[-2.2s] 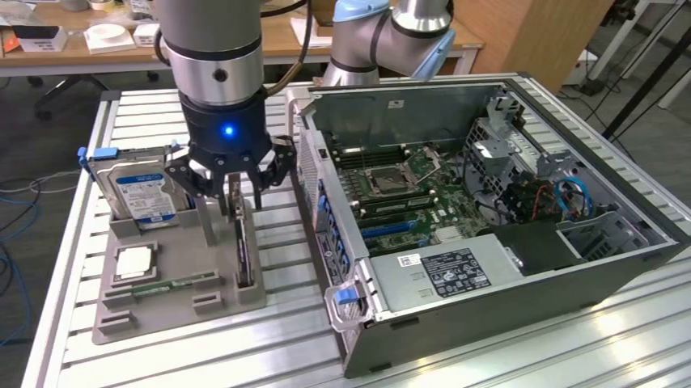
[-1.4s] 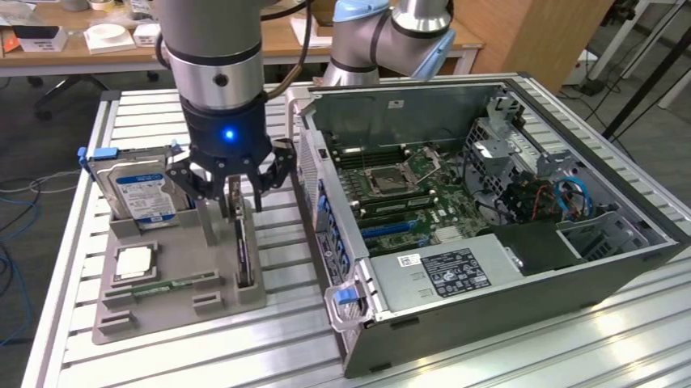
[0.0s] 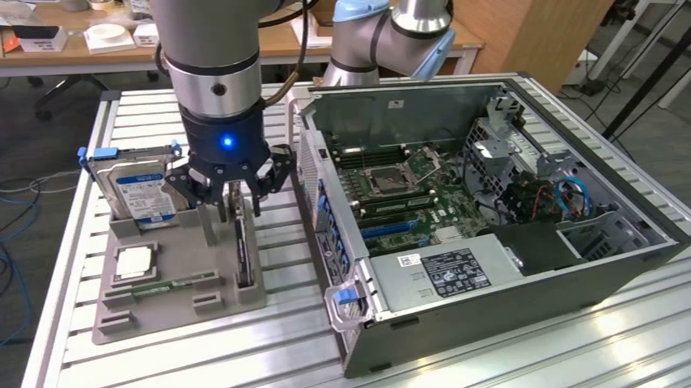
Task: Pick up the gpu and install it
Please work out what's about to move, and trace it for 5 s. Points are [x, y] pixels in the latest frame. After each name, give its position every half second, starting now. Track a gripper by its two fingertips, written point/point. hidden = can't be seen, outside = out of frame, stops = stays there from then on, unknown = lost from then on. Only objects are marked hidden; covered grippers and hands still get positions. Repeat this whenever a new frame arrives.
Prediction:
gripper: [253, 225]/[222, 229] [253, 226]/[222, 230] [252, 235]/[222, 239] [252, 236]/[222, 240] [251, 237]/[222, 241] [251, 238]/[222, 242] [251, 239]/[222, 243] [250, 240]/[221, 244] stops

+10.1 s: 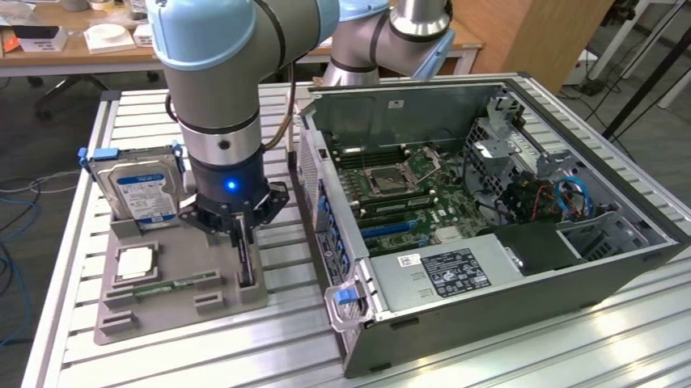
graphics card: [241, 226] [241, 226] [241, 225] [241, 223] [241, 222] [240, 219] [240, 217] [239, 215] [239, 213] stops
gripper: [244, 250]/[232, 251] [244, 249]/[232, 251] [244, 248]/[232, 250] [244, 247]/[231, 249] [244, 245]/[231, 247] [244, 244]/[231, 245] [244, 242]/[231, 243] [243, 240]/[230, 241] stops

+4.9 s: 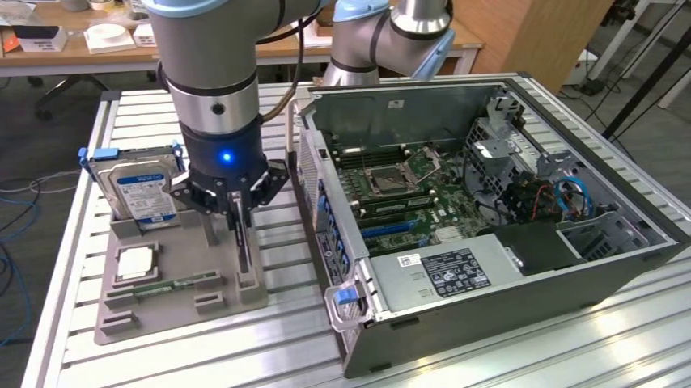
graphics card: [239, 209] [239, 209] [239, 209] [238, 207] [238, 202] [236, 193] [235, 190] [235, 189] [235, 184] [233, 176] [232, 166]
gripper: [243, 235]/[230, 236] [243, 235]/[230, 236] [243, 235]/[230, 236] [243, 234]/[230, 236] [242, 230]/[229, 231] [242, 221]/[228, 222] [242, 218]/[227, 220] [241, 218]/[227, 220] [241, 218]/[227, 220] [241, 210]/[226, 212] [240, 199]/[225, 200]

